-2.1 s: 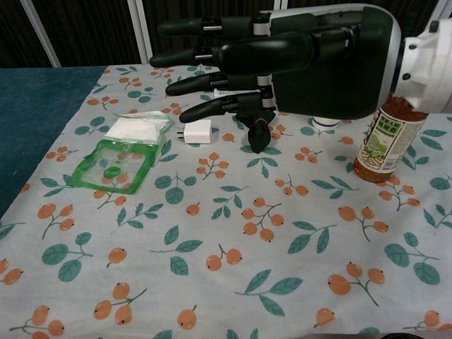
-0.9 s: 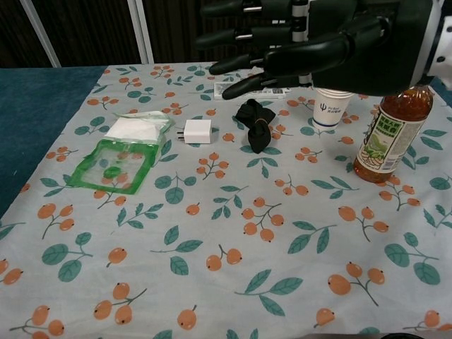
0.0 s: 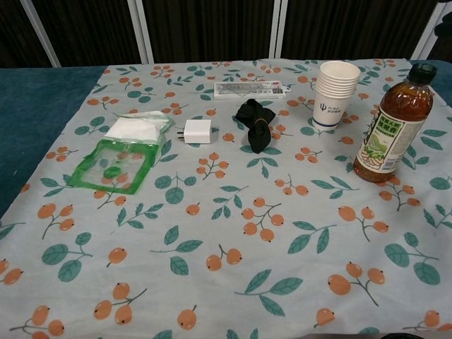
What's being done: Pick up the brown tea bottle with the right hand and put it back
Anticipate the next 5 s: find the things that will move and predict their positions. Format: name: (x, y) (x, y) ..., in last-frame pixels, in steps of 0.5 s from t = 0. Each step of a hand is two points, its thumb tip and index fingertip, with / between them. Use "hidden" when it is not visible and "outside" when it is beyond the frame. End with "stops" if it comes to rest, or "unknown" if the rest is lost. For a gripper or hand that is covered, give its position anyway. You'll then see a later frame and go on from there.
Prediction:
brown tea bottle: (392, 126) (392, 126) (392, 126) (392, 126) (389, 126) (388, 125) (397, 85) (393, 55) (366, 23) (344, 6) hidden
right robot hand: (436, 30)/(439, 0) (434, 83)/(428, 45) (410, 119)/(410, 62) (377, 129)/(389, 76) (361, 133)/(376, 85) (361, 129)/(358, 104) (363, 92)/(362, 78) (361, 87)/(352, 62) (357, 59)/(340, 30) outside outside

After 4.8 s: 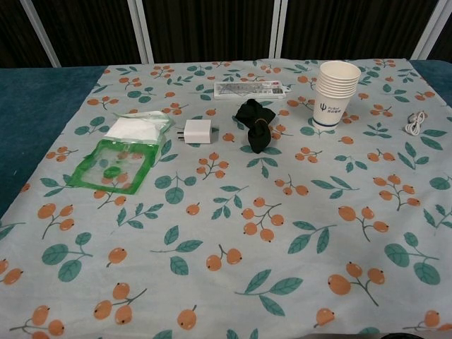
brown tea bottle: hidden (343, 1) (394, 10) (379, 28) (375, 22) (382, 40) (386, 79) (378, 111) (368, 121) (371, 126) (376, 127)
right robot hand: outside outside (362, 38)/(347, 14) (343, 39)/(338, 18) outside outside (349, 89)/(349, 72) (346, 118)/(350, 102) (338, 126)/(338, 101) (341, 134)/(354, 86) (384, 136)/(389, 73)

